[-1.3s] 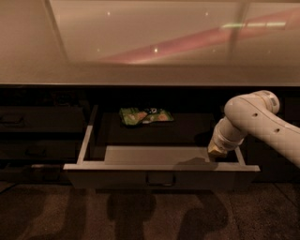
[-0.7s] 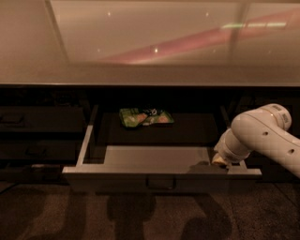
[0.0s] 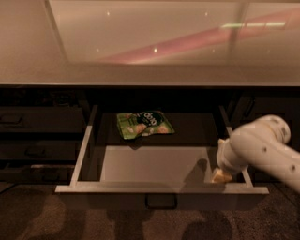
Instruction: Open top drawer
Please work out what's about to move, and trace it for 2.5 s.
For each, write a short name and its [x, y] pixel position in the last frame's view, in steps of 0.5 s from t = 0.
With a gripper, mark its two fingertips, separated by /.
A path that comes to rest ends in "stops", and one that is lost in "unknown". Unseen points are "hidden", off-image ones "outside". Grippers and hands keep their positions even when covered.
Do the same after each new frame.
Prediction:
gray drawer: [161, 160] [160, 169] [160, 178] [160, 179] [159, 181] [160, 183]
green chip bag: [143, 125] [143, 134] [143, 144] [143, 144] [142, 146] [143, 148]
robot gripper: [214, 183]/[220, 143] [219, 200]/[227, 154] [224, 217]/[233, 164] [222, 219]/[232, 165] [220, 222]/[229, 169] [222, 226]/[231, 172]

